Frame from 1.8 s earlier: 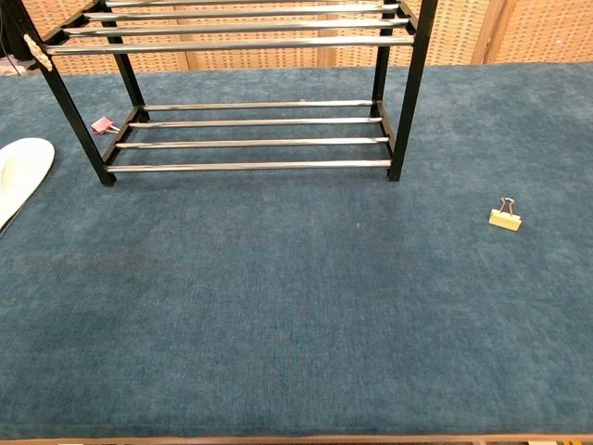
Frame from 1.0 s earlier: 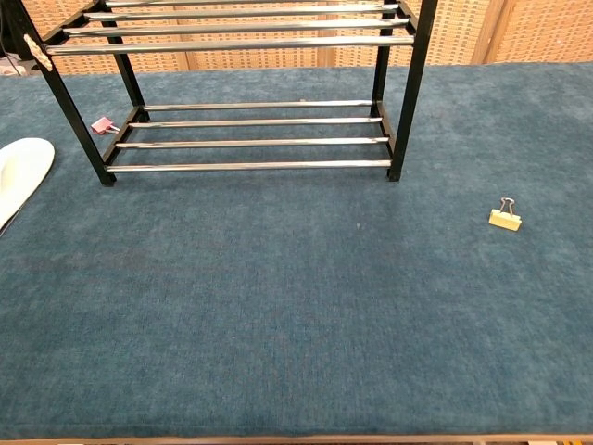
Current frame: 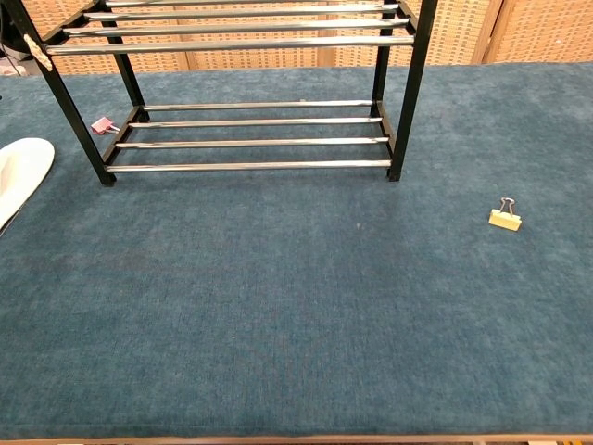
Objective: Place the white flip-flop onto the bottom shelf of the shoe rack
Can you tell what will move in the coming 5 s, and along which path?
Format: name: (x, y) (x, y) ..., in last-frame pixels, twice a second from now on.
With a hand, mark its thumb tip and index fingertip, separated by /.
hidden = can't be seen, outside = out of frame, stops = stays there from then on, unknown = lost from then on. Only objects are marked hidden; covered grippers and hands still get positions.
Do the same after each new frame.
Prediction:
white flip-flop: (4, 189) (4, 189) (6, 191) (7, 190) (11, 207) (55, 220) (114, 215) (147, 203) (163, 188) (169, 173) (171, 164)
five-fingered robot hand: outside (0, 169)/(6, 146) (0, 170)/(5, 154) (0, 166)/(2, 153) (0, 184)/(1, 168) (44, 191)/(64, 174) (112, 179)/(139, 164) (151, 165)/(173, 152) (172, 151)/(189, 139) (183, 136)/(196, 126) (183, 123)/(192, 114)

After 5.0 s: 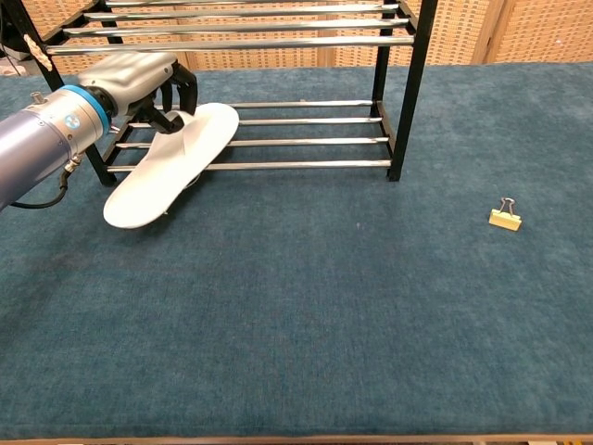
white flip-flop: (171, 164) (173, 157) (168, 150) (160, 146) (150, 149) (145, 151) stops
five-fingered robot hand: (183, 123)/(192, 114) (178, 116)/(185, 108) (170, 112)/(177, 103) (161, 107)/(167, 98) (165, 116)/(168, 104) (173, 130)/(180, 100) (180, 142)/(194, 92) (192, 156)/(212, 98) (208, 176)/(236, 114) (214, 204)/(259, 136) (167, 222)/(223, 144)

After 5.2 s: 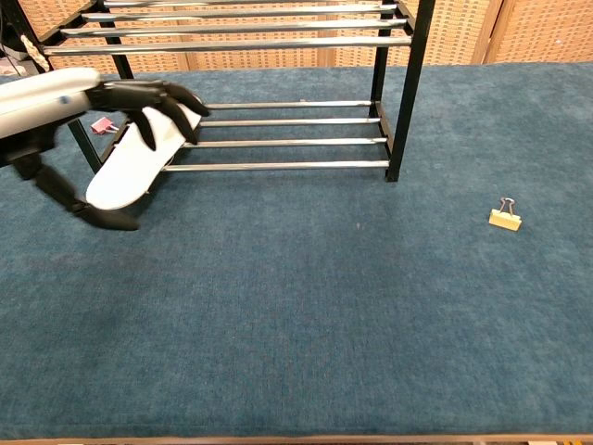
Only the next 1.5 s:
five-fingered robot hand: (138, 225)/(196, 143) (44, 231)/(96, 135) outside outside

